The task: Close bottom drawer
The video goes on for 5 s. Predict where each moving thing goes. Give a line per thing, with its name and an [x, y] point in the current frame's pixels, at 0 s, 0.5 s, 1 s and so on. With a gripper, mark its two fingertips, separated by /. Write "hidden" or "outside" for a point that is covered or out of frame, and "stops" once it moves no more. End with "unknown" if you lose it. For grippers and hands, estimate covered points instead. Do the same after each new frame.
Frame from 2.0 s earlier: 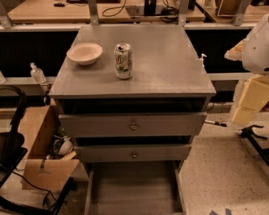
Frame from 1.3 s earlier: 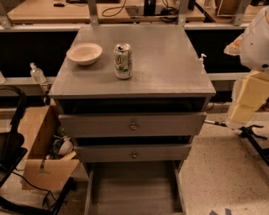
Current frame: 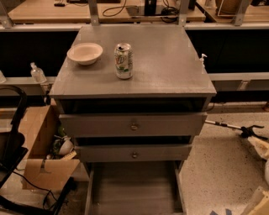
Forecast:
robot gripper: [248, 139]/[240, 213] [240, 151]/[235, 213] [237, 159]/[233, 213] [231, 172]/[228, 213] [223, 190]/[215, 213] outside outside outside outside outside outside

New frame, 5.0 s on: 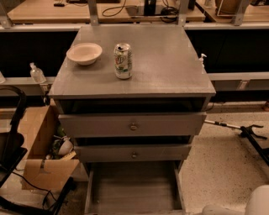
gray drawer with round knob: [134, 190] [134, 189] [134, 187] [134, 183] [134, 181] [134, 177] [134, 174] [134, 173] [134, 172] [134, 168] [134, 166]
robot gripper: outside outside [170, 213]/[172, 213] [167, 213]/[169, 213] [166, 212]/[168, 213] [164, 207]/[165, 210] [160, 203]/[161, 206] [156, 200]/[157, 203] [154, 199]/[156, 202] [153, 193]/[154, 196] [153, 191]/[154, 194]

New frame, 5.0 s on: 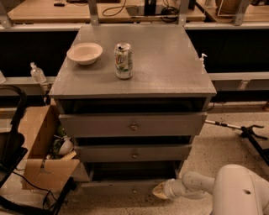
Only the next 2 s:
gray drawer with round knob: [134, 166] [134, 164] [134, 163] [133, 160] [133, 157]
robot gripper: [153, 191]/[154, 194] [153, 189]/[154, 192] [153, 188]/[154, 191] [152, 184]/[153, 187] [150, 180]/[152, 183]

